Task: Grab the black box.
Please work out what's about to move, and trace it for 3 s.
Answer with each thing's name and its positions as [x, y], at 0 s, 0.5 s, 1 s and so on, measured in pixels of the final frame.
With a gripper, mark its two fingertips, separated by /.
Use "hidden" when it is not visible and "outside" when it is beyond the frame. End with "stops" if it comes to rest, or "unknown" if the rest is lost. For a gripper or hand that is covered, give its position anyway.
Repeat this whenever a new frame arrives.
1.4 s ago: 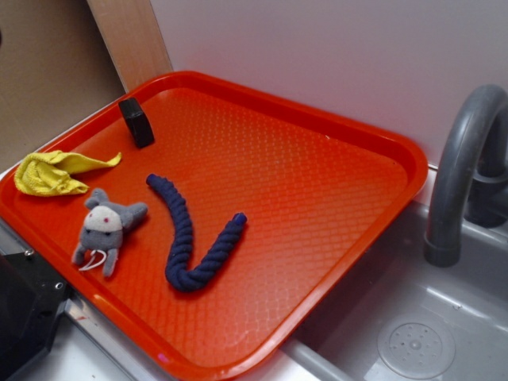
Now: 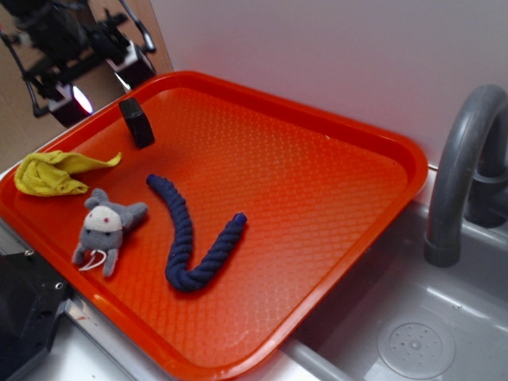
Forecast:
black box: [136, 122] [136, 122] [136, 122] [130, 101] [118, 64] [107, 28] [100, 6]
robot's right gripper: [85, 111]/[134, 84] [106, 118]/[154, 99] [106, 117]/[156, 106] [108, 118]/[157, 107] [121, 136]/[155, 130] [99, 78]/[134, 73] outside

